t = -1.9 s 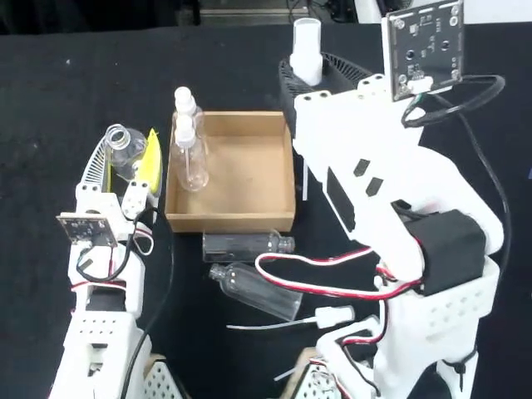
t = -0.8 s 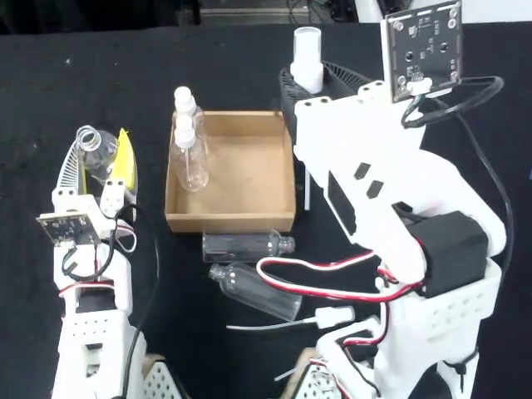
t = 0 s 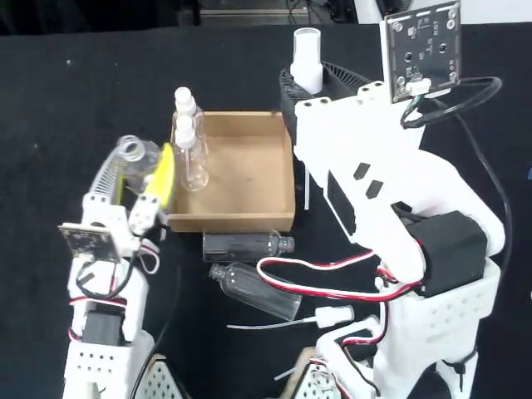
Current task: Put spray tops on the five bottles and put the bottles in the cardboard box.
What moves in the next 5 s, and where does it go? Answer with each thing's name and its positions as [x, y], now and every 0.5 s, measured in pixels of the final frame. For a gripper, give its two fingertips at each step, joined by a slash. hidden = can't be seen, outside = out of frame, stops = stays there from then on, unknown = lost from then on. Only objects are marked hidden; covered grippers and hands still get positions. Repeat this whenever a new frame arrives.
clear plastic bottle: [139, 163] [180, 175] [188, 178] [195, 182] [201, 185] [207, 187] [212, 190] [207, 188] [202, 186] stops
white spray top: [307, 68] [292, 73] [286, 83] [281, 94] [262, 92] [238, 87] [215, 82] [219, 90] [223, 97] [218, 91] [214, 85]
left gripper: [119, 146]/[167, 143] [165, 152]/[210, 159] [173, 156]/[219, 163] [181, 160]/[228, 167] [189, 163]/[235, 171] [196, 166]/[242, 175] [204, 170]/[249, 180] [197, 166]/[242, 175] [190, 163]/[236, 170] stops
right gripper: [283, 71]/[321, 62] [269, 77]/[307, 68] [259, 85]/[303, 75] [250, 93]/[299, 82] [231, 91]/[279, 79] [209, 86]/[256, 73] [188, 81]/[232, 68] [192, 90]/[236, 75] [196, 98]/[239, 82] [192, 91]/[234, 77] [189, 85]/[229, 72]

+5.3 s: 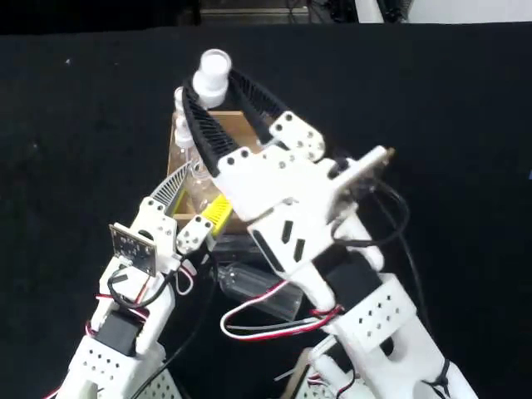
clear plastic bottle: [202, 186] [203, 186] [204, 185] [204, 185] [204, 185] [186, 181] [141, 171] [97, 162] [99, 158] [130, 160] [150, 165]
white spray top: [211, 81] [207, 111] [201, 147] [196, 162] [196, 162] [176, 159] [126, 152] [76, 145] [80, 139] [115, 136] [136, 138]
left gripper: [190, 163]/[236, 170] [188, 165]/[237, 171] [186, 166]/[239, 171] [185, 166]/[239, 170] [185, 166]/[239, 170] [165, 164]/[219, 164] [116, 157]/[170, 150] [68, 150]/[120, 135] [72, 146]/[121, 132] [108, 145]/[153, 137] [131, 149]/[175, 143]
right gripper: [186, 81]/[226, 69] [183, 113]/[221, 98] [180, 148]/[219, 125] [237, 142]/[278, 116] [335, 144]/[362, 138] [357, 162]/[371, 162] [355, 165]/[369, 165] [353, 168]/[367, 168] stops

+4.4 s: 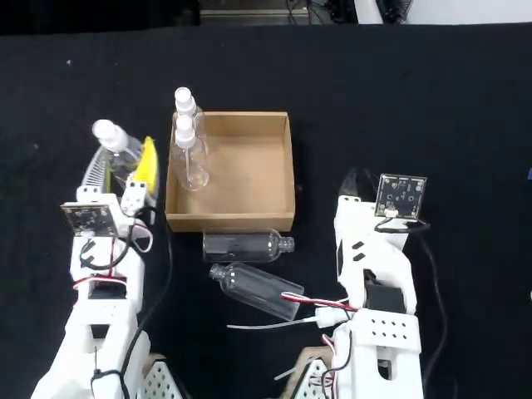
clear plastic bottle: [126, 159] [146, 164] [166, 169] [170, 170] [170, 170] [173, 179] [173, 179] [173, 180] [174, 183] stops
white spray top: [111, 136] [131, 138] [152, 140] [156, 140] [156, 140] [162, 147] [163, 148] [163, 148] [165, 151] stops
clear bottle with spray top: [190, 125] [190, 125] [190, 125] [190, 125] [190, 125] [183, 131] [182, 131] stops
left gripper: [104, 145]/[149, 136] [126, 148]/[171, 142] [148, 152]/[193, 148] [153, 153]/[197, 149] [153, 153]/[197, 149] [159, 164]/[200, 164] [159, 164]/[200, 162] [159, 164]/[200, 162] [160, 169]/[200, 167] [161, 171]/[202, 168] [162, 171]/[204, 169]

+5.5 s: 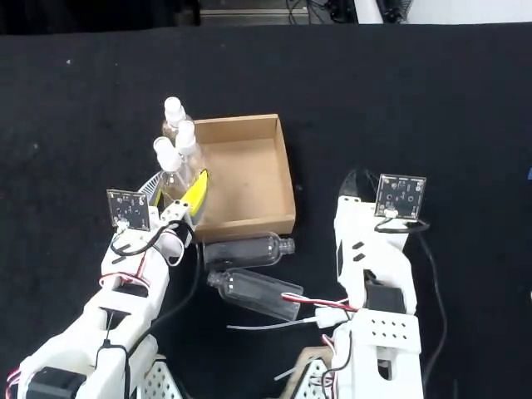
clear plastic bottle: [176, 185] [176, 185] [176, 185] [177, 185] [190, 199] [190, 199] [190, 199] [190, 199] [190, 199] [185, 203] [185, 203]
white spray top: [167, 154] [167, 154] [167, 154] [168, 155] [185, 180] [185, 179] [185, 179] [185, 179] [185, 178] [177, 183] [177, 183]
left gripper: [162, 171]/[206, 170] [162, 171]/[206, 170] [162, 171]/[206, 170] [163, 171]/[207, 170] [167, 176]/[222, 181] [167, 176]/[222, 181] [166, 173]/[221, 178] [163, 171]/[219, 176] [147, 181]/[206, 185] [126, 201]/[185, 197] [141, 230]/[201, 229]

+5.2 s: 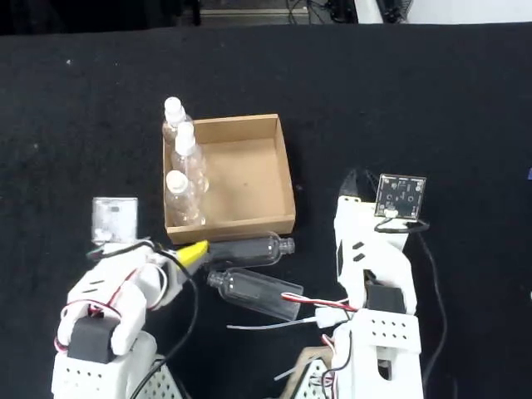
clear plastic bottle: [258, 293] [258, 293] [258, 293] [258, 293] [258, 293] [258, 293] [258, 294] [257, 300] [271, 304] [347, 269] [405, 252]
left gripper: [146, 242]/[208, 242] [114, 241]/[170, 243] [96, 235]/[155, 229] [82, 199]/[138, 185] [86, 215]/[136, 194] [87, 219]/[137, 197] [84, 223]/[132, 200] [72, 226]/[117, 199] stops
right gripper: [352, 170]/[367, 170] [352, 170]/[367, 170] [352, 170]/[367, 170] [352, 170]/[367, 170] [347, 180]/[363, 181] [282, 245]/[296, 229] [233, 299]/[245, 268] [242, 314]/[253, 278] [258, 316]/[269, 287] [336, 281]/[356, 257] [394, 263]/[420, 246]

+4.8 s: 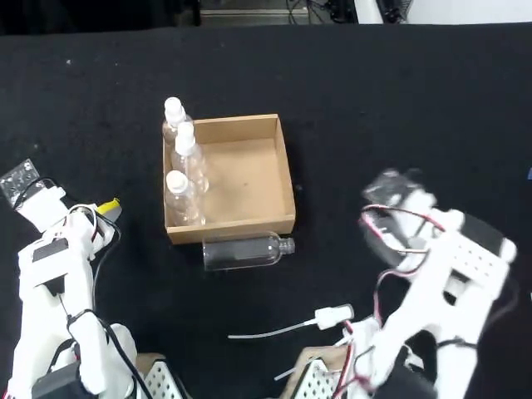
clear plastic bottle: [393, 249] [422, 258] [423, 261] [417, 262] hidden hidden hidden hidden hidden hidden hidden
left gripper: [72, 226]/[117, 199] [72, 226]/[117, 199] [72, 226]/[117, 199] [72, 226]/[117, 199] [67, 219]/[115, 195] [61, 208]/[112, 187] [59, 173]/[121, 161] [155, 171]/[218, 188] [280, 239]/[313, 285] [320, 283]/[342, 332] [351, 298]/[370, 347]
right gripper: [383, 260]/[408, 239] [410, 266]/[438, 255] [410, 267]/[438, 257] [403, 267]/[431, 255] [413, 248]/[441, 237] [436, 215]/[463, 208] [462, 202]/[488, 201] [477, 216]/[502, 219] outside outside outside

